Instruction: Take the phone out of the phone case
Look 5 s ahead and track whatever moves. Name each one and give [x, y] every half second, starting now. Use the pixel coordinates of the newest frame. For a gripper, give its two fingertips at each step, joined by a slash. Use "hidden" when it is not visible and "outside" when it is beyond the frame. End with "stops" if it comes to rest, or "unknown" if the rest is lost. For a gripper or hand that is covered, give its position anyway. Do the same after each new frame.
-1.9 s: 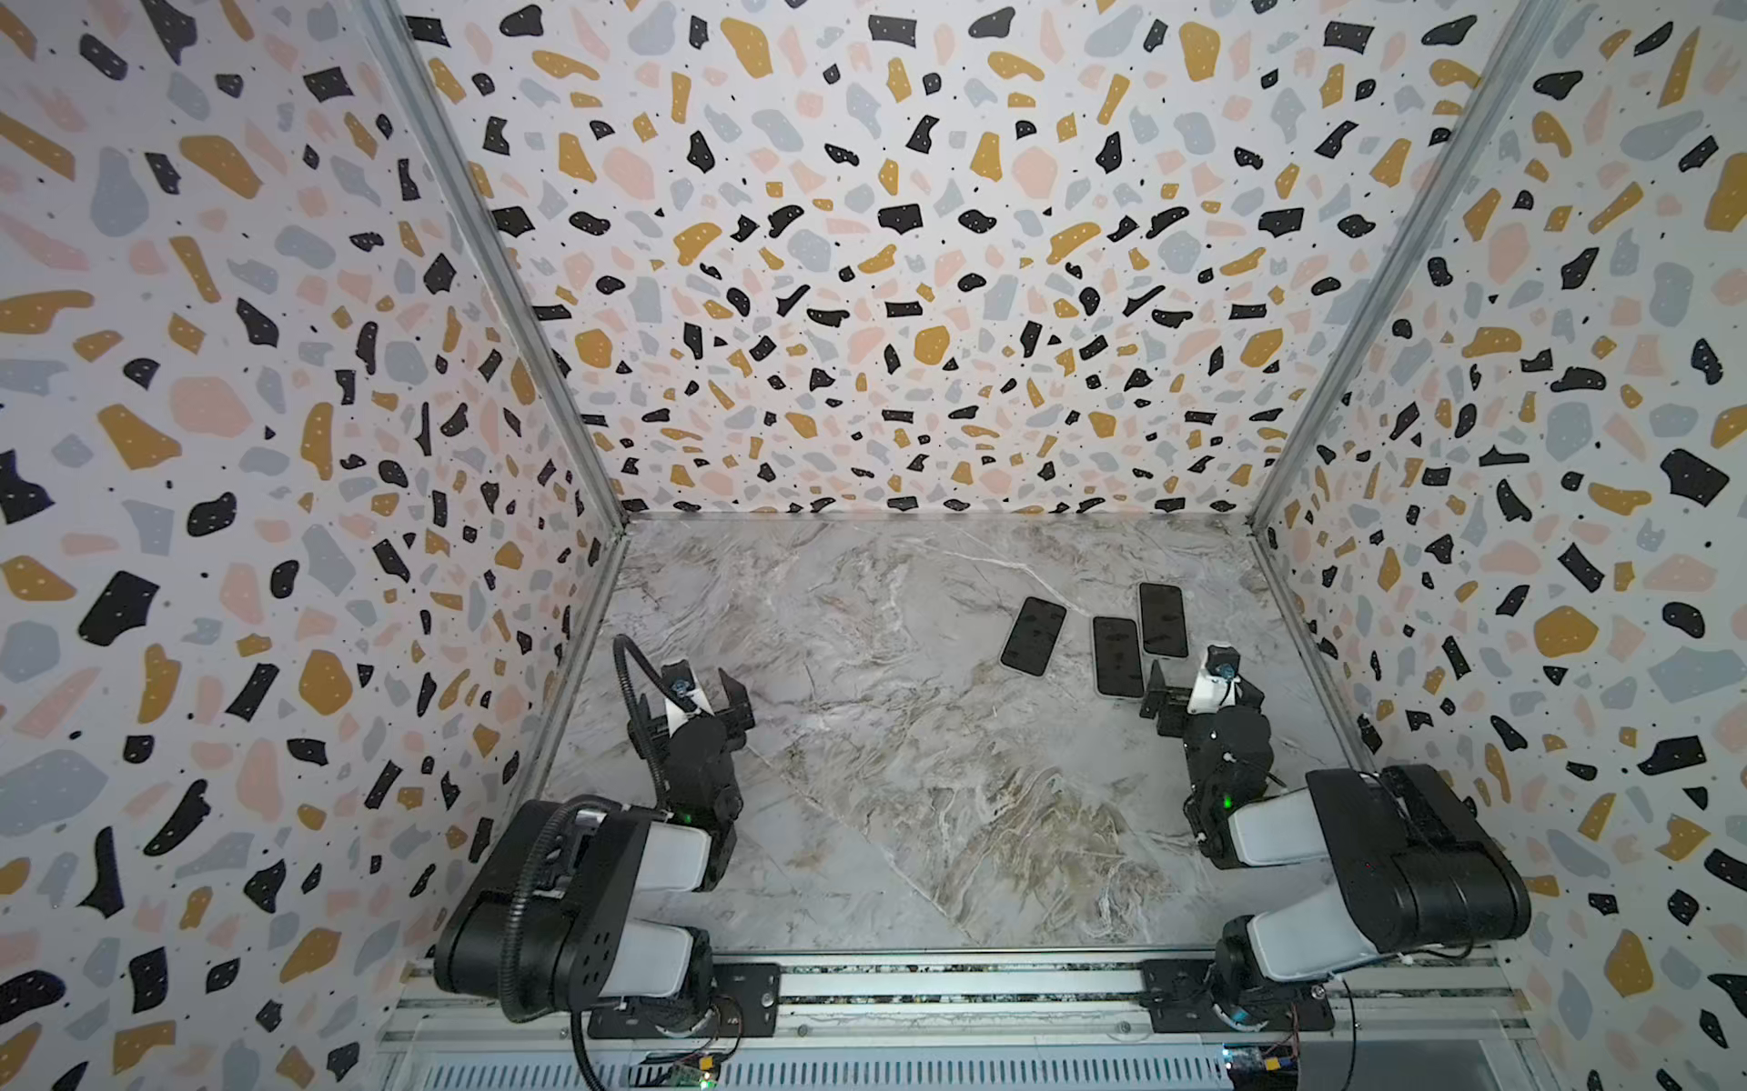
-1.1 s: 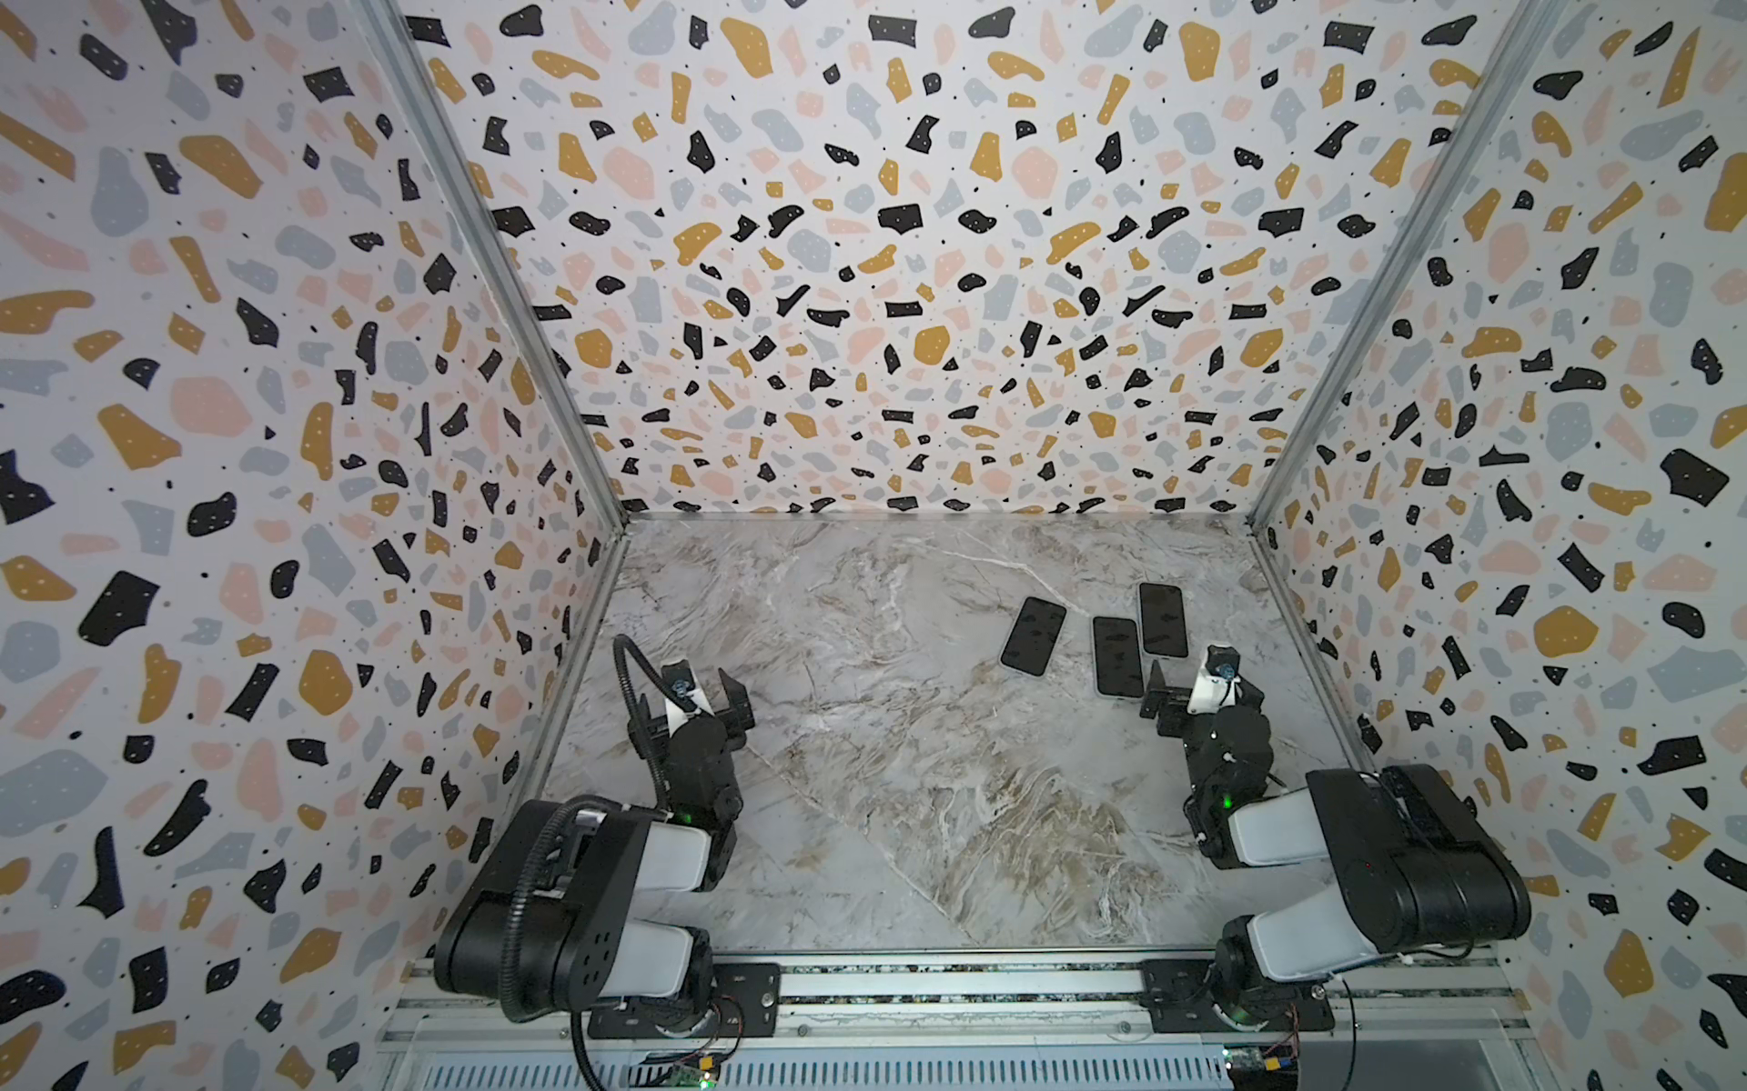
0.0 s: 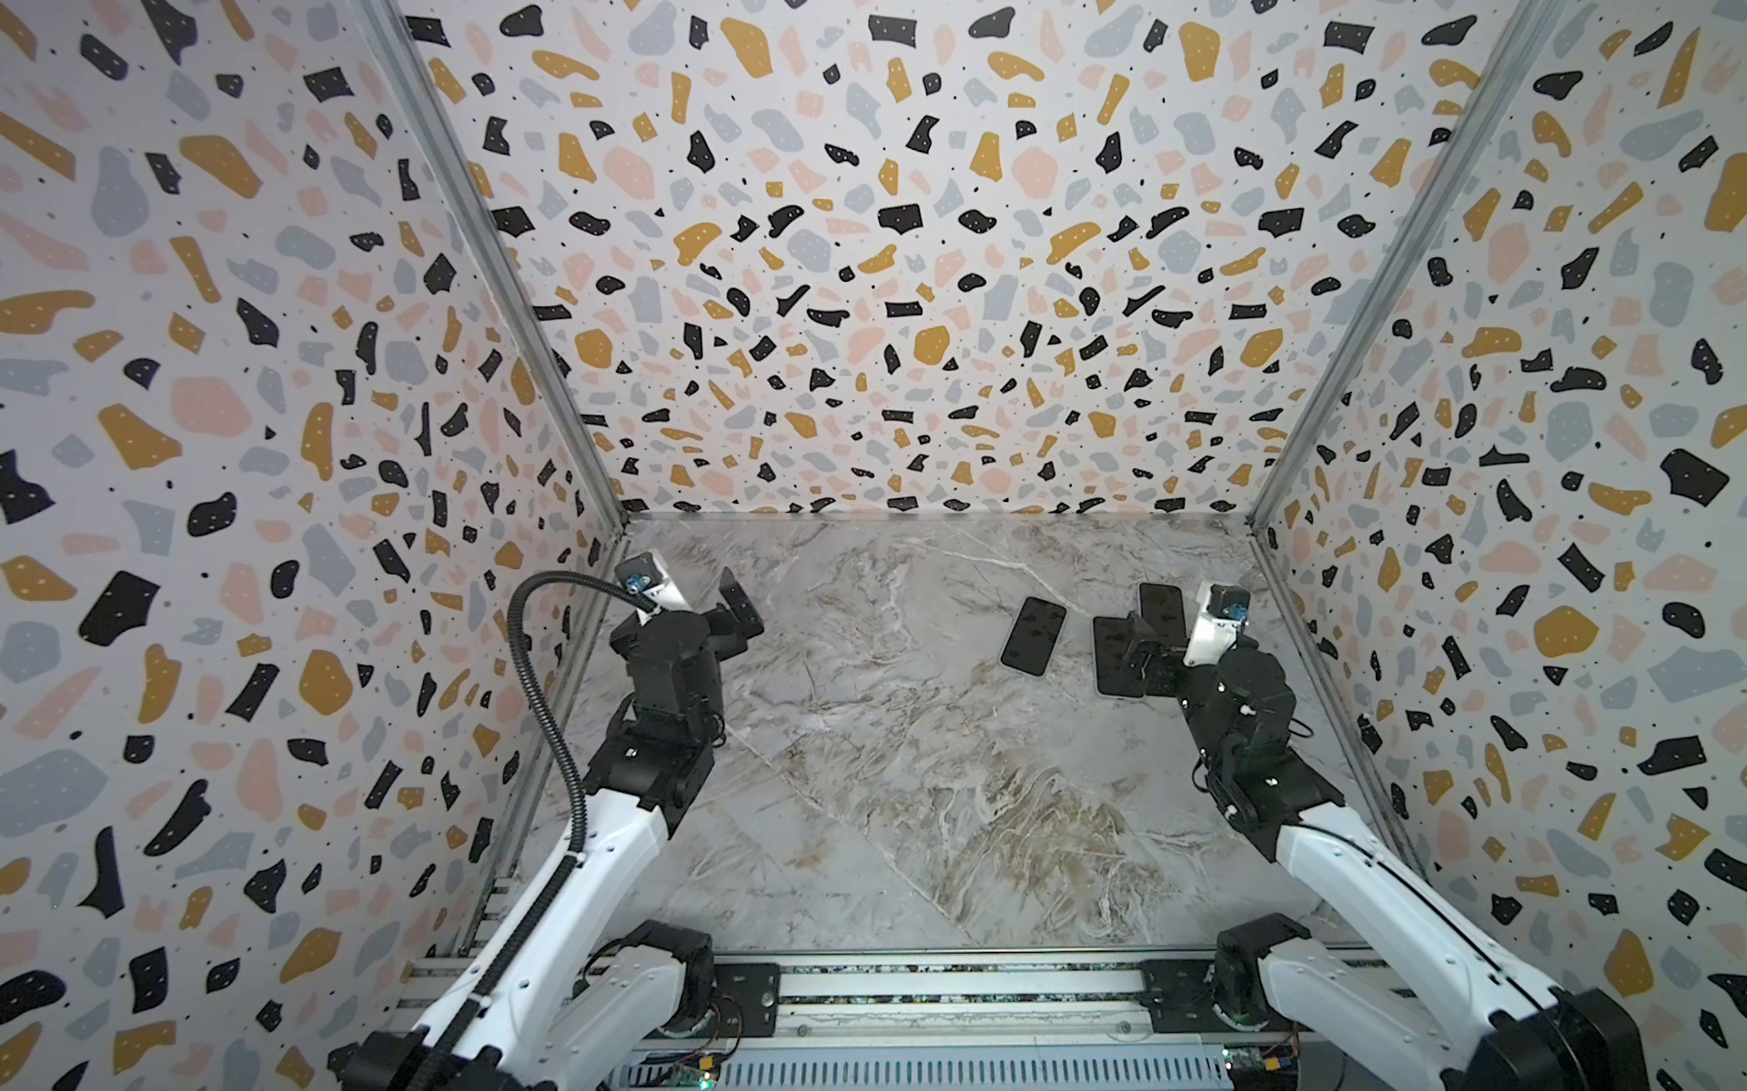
robot's left gripper: [650, 607]/[729, 577] [794, 639]/[874, 639] [811, 655]/[892, 664] [802, 656]/[883, 666] [787, 652]/[871, 661] stops
robot's right gripper: [1130, 616]/[1203, 621] [1062, 675]/[1128, 670] [1034, 671]/[1102, 681] [1005, 639]/[1065, 656] [1003, 625]/[1060, 645] [1010, 625]/[1066, 647] stops

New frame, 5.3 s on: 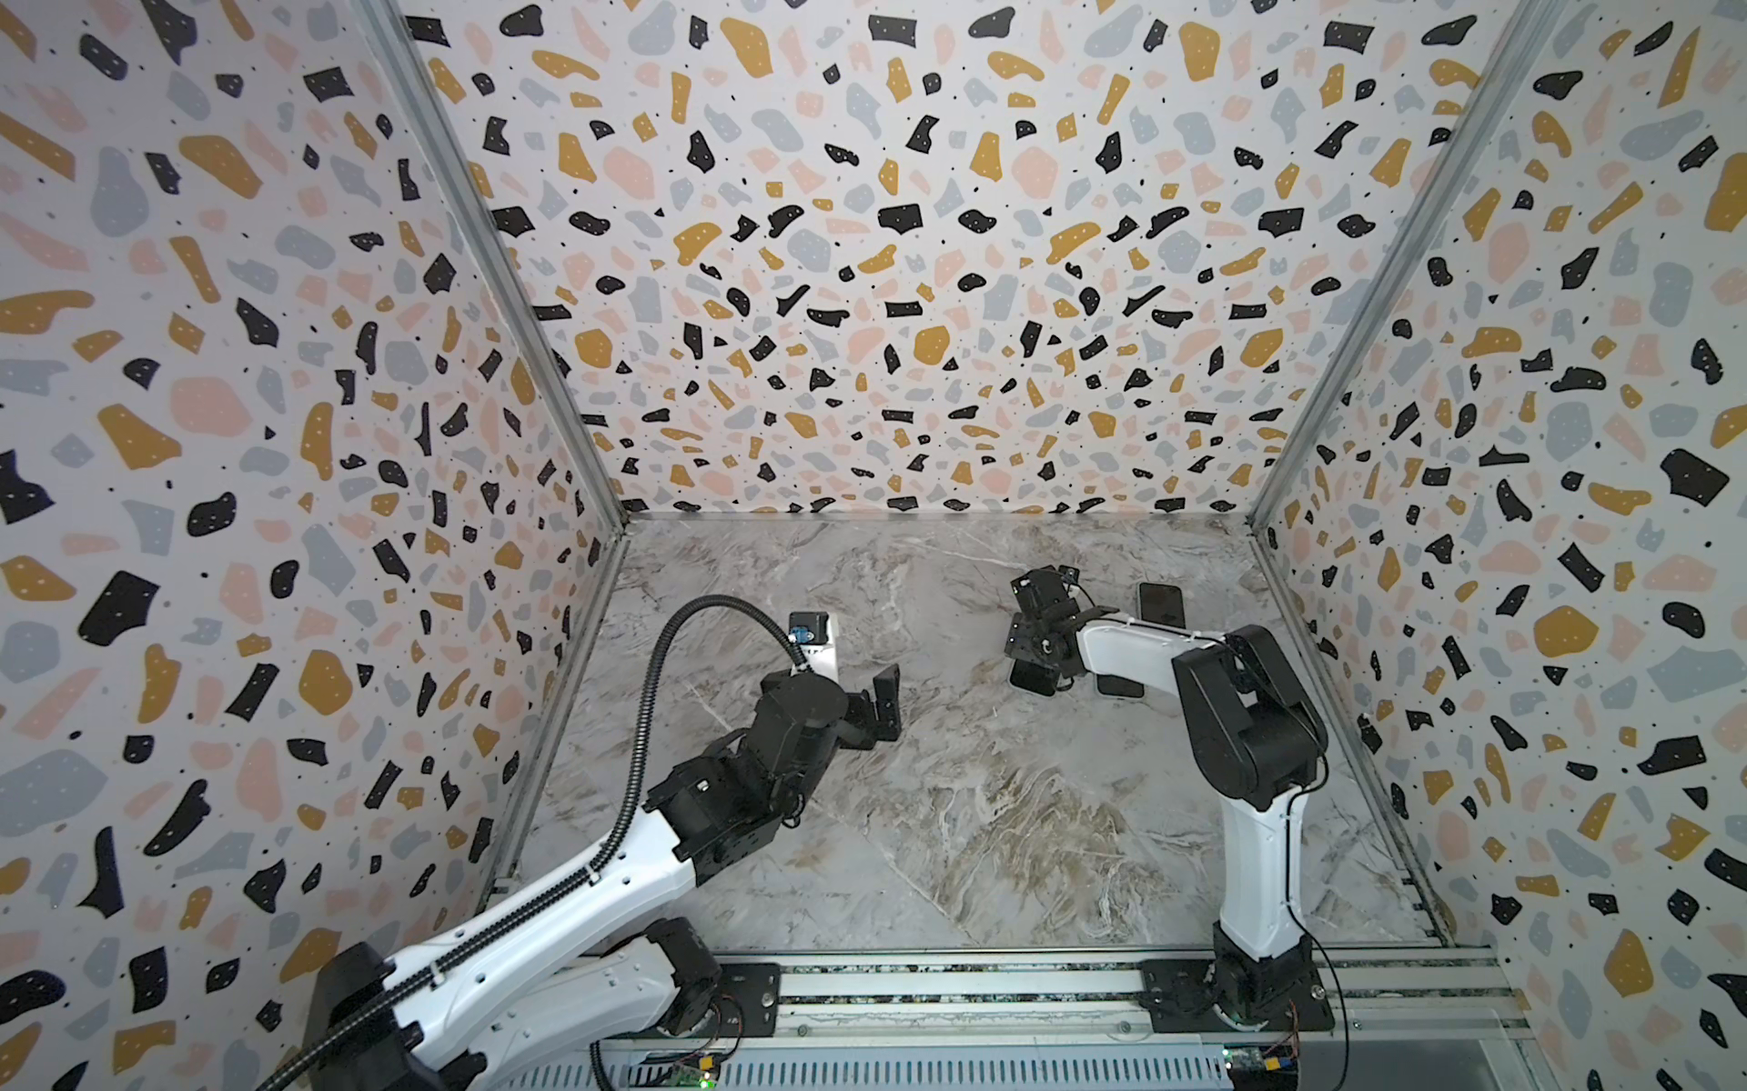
black phone in a pale case: [1043, 655] [1037, 676] [1007, 684] [984, 696] [973, 704] [969, 706] [969, 706] [969, 706] [953, 686] [924, 642] [912, 611]
robot's left gripper: [817, 667]/[895, 671] [842, 674]/[909, 658] [874, 688]/[931, 665] [890, 678]/[939, 652] [907, 673]/[945, 651] [924, 676]/[947, 660] [936, 683]/[950, 673] [940, 686]/[946, 681] [937, 678]/[941, 675] [866, 606]/[869, 603] [843, 568]/[844, 565]
robot's right gripper: [1019, 638]/[1064, 651] [1014, 663]/[1060, 668] [979, 679]/[1024, 670] [956, 694]/[996, 677] [939, 703]/[975, 682] [939, 708]/[974, 686] [938, 709]/[973, 687] [937, 709]/[973, 687] [939, 703]/[974, 682] [986, 647]/[1029, 618] [992, 687]/[999, 658]

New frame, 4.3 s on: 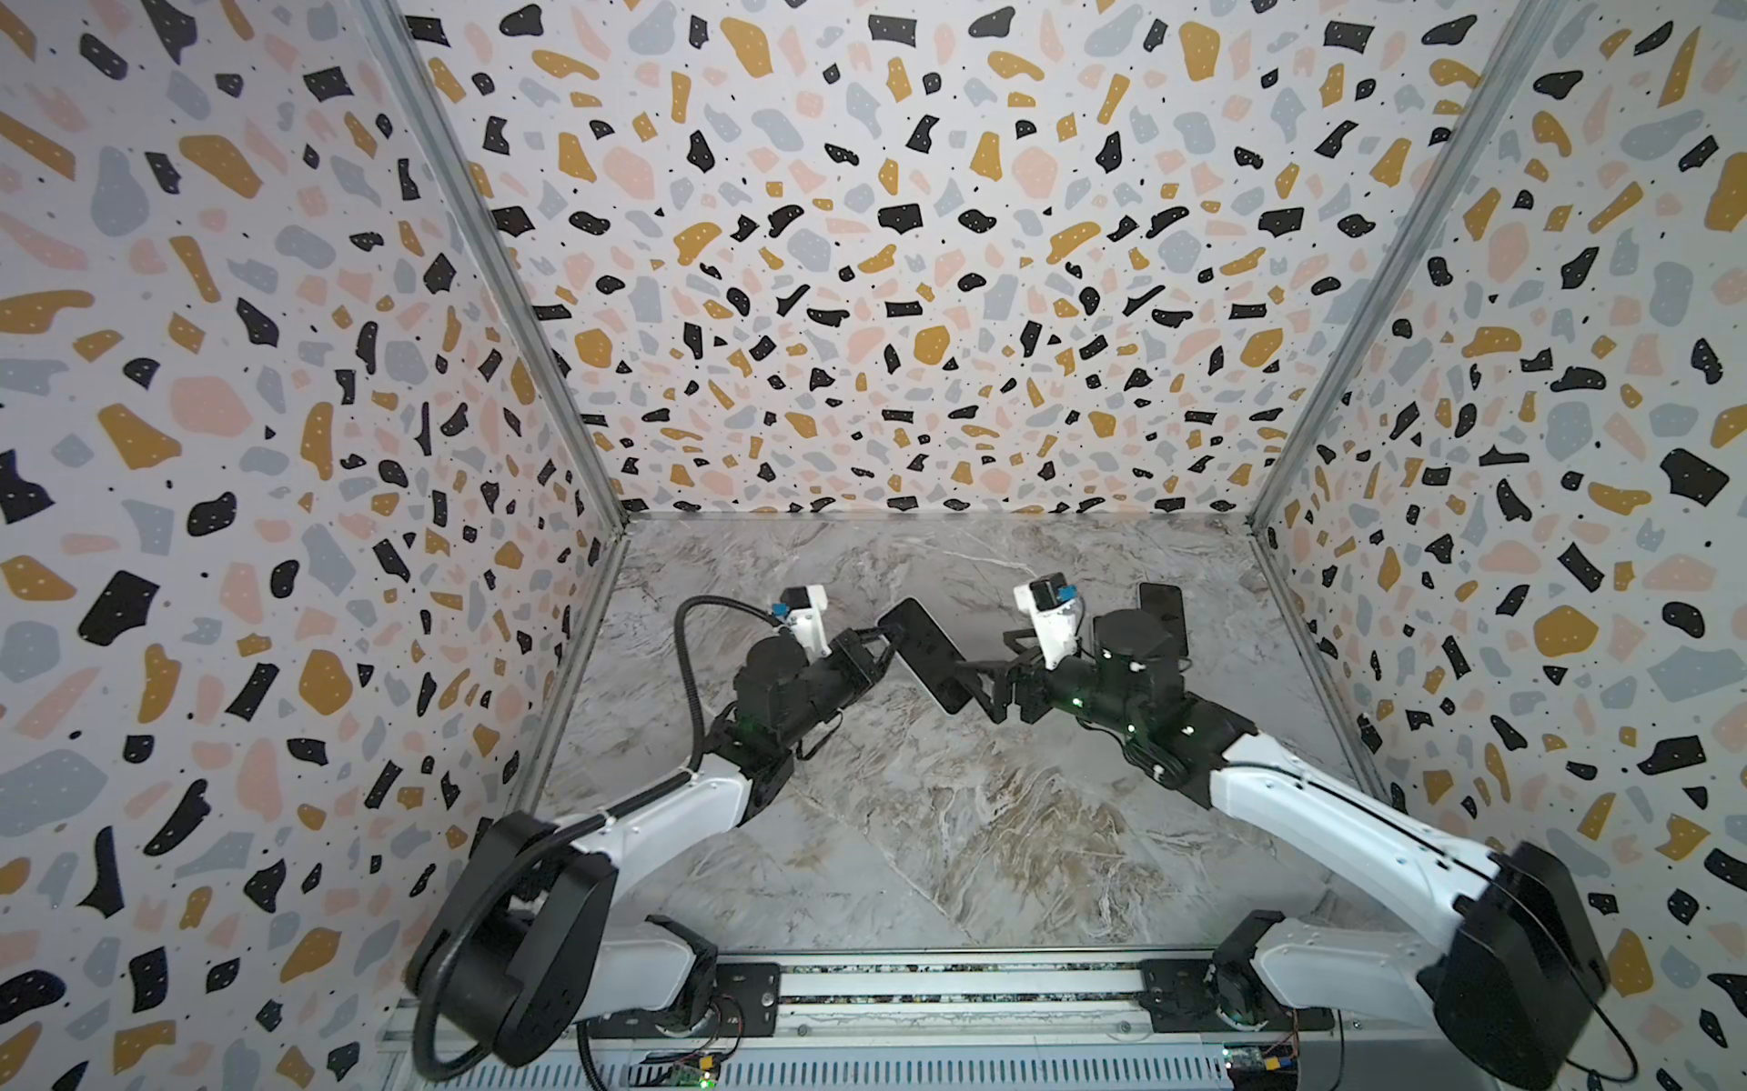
black phone in a pale case: [928, 655] [917, 624] [906, 593] [909, 592] [909, 592] [914, 595] [914, 592] [922, 596] [934, 602] stops
robot's left gripper: [900, 637]/[903, 634] [852, 586]/[854, 583] [848, 565]/[848, 563] [862, 572]/[862, 571] [861, 573]/[861, 571] [865, 575]/[865, 573] [865, 573]/[865, 572] [876, 572]/[876, 570] [894, 575]/[895, 572] stops
robot's right gripper: [953, 671]/[1000, 642] [991, 666]/[1013, 637] [972, 697]/[971, 672] [959, 680]/[957, 661] [957, 673]/[954, 661] [953, 669]/[951, 661] [951, 664]/[950, 661] [954, 669]/[954, 665] [960, 679]/[961, 673] [964, 677]/[964, 676] [993, 695]/[1014, 659]

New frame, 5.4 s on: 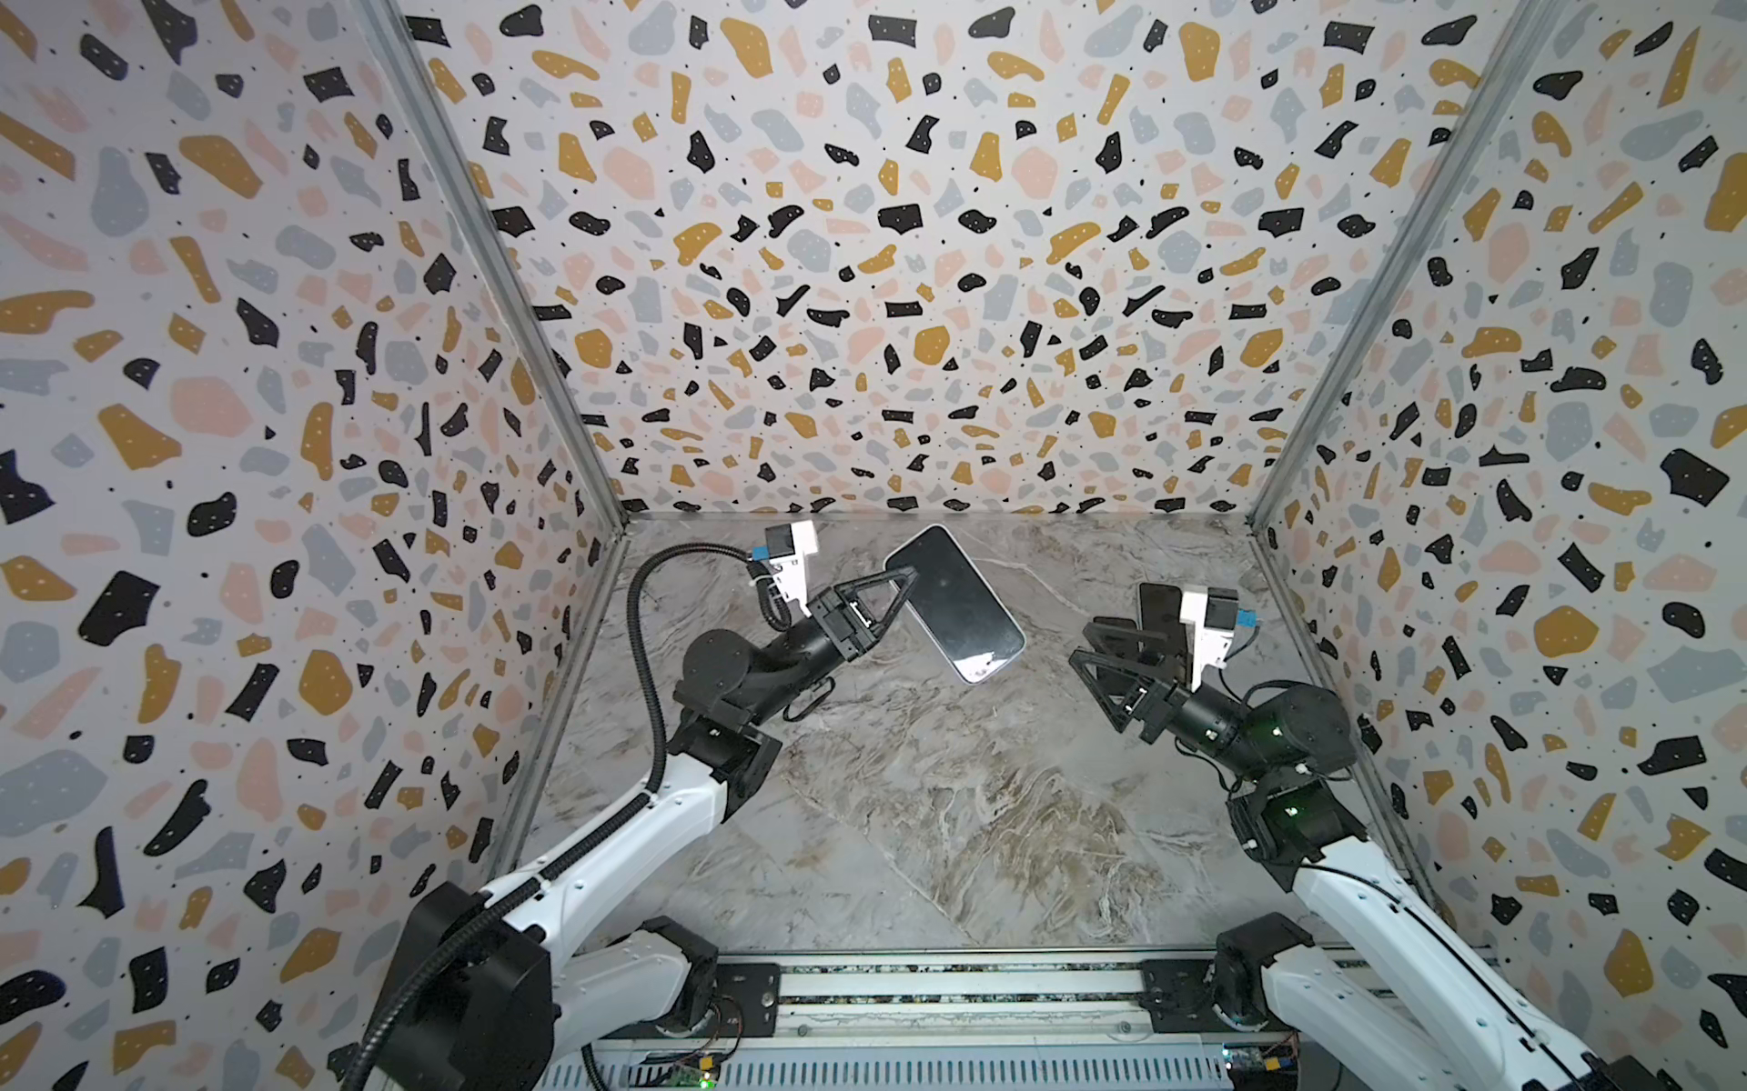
robot's left gripper: [913, 572]/[913, 571] [920, 574]/[919, 574] [927, 580]/[927, 580] [933, 578]/[932, 578] [950, 561]/[950, 561] [969, 554]/[969, 552] [972, 566]/[974, 563] [966, 562]/[967, 559] [971, 555]/[972, 553] stops
robot's right gripper: [1072, 657]/[1083, 631] [1041, 670]/[1029, 649] [1033, 655]/[1027, 644] [1035, 654]/[1032, 650] [1029, 662]/[1026, 658] [1001, 690]/[999, 685] [1000, 680]/[999, 679] [1020, 700]/[1012, 668] [1000, 732]/[989, 700] [989, 717]/[980, 690] [983, 708]/[980, 699]

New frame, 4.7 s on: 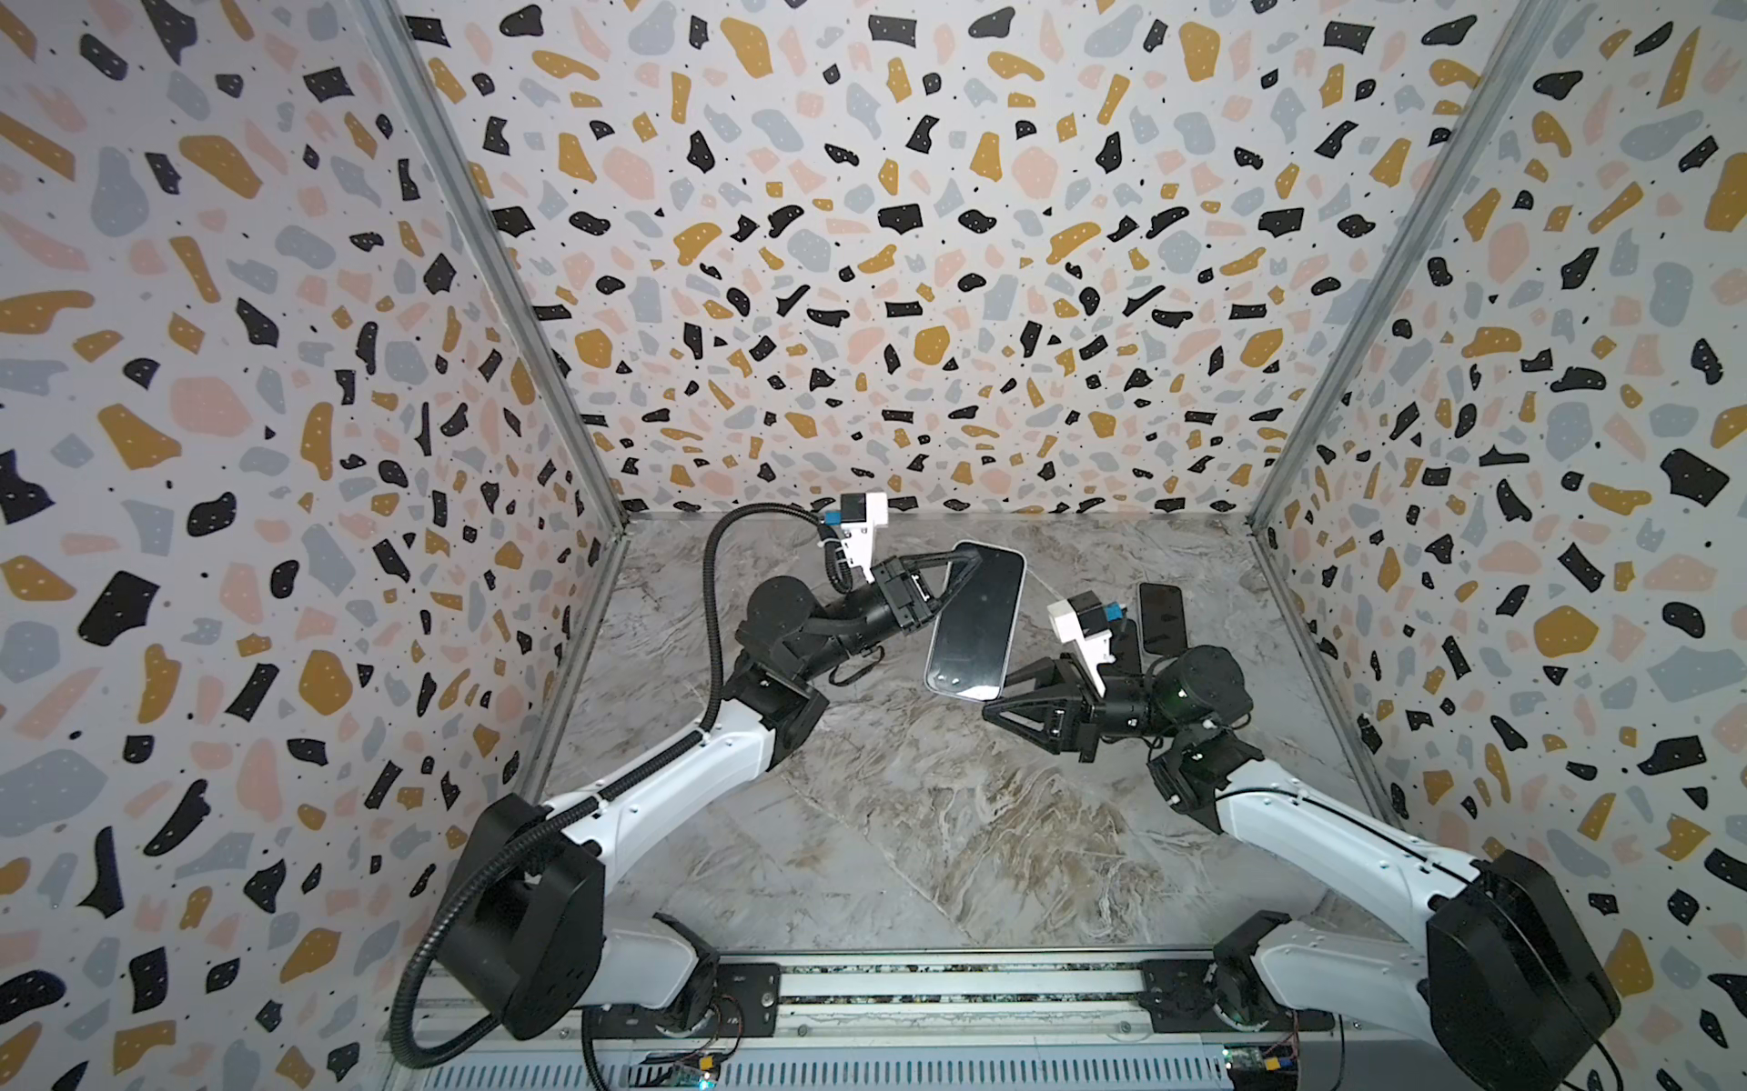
robot's left gripper: [978, 559]/[979, 558] [984, 564]/[984, 562] [984, 565]/[986, 563] [991, 561]/[991, 559] [991, 554]/[992, 552] [955, 550]/[956, 547] [928, 543]/[929, 539] [934, 550]/[934, 547] stops
robot's right gripper: [984, 711]/[978, 694] [981, 710]/[979, 703] [976, 709]/[975, 700] [975, 703]/[975, 693] [974, 683]/[975, 675] [1007, 682]/[1019, 648] [1018, 698]/[1018, 680] [989, 691]/[984, 685] stops

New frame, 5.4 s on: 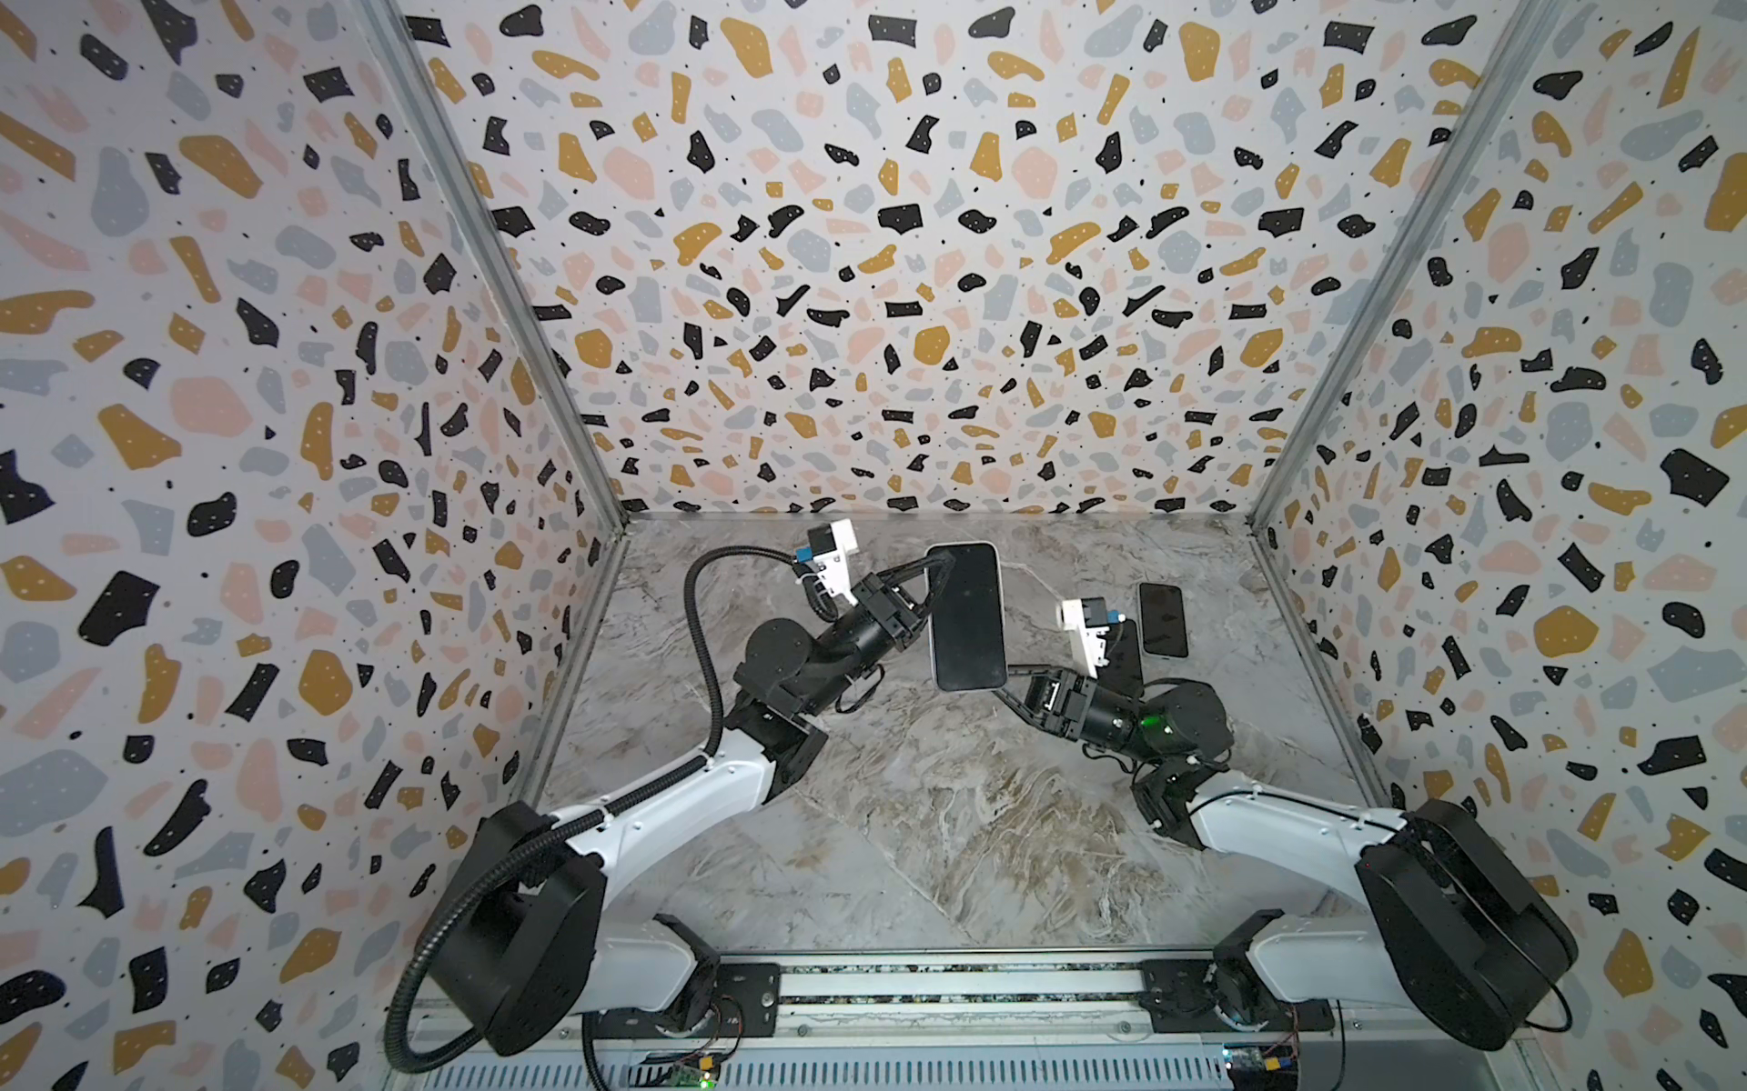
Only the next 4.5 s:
robot's left gripper: [953, 562]/[953, 560] [955, 574]/[956, 571] [957, 597]/[960, 582] [942, 607]/[963, 588] [860, 547]/[921, 545] [906, 596]/[993, 665] [966, 659]/[1013, 738] [967, 658]/[1005, 726] [960, 640]/[997, 702] [965, 636]/[995, 690]

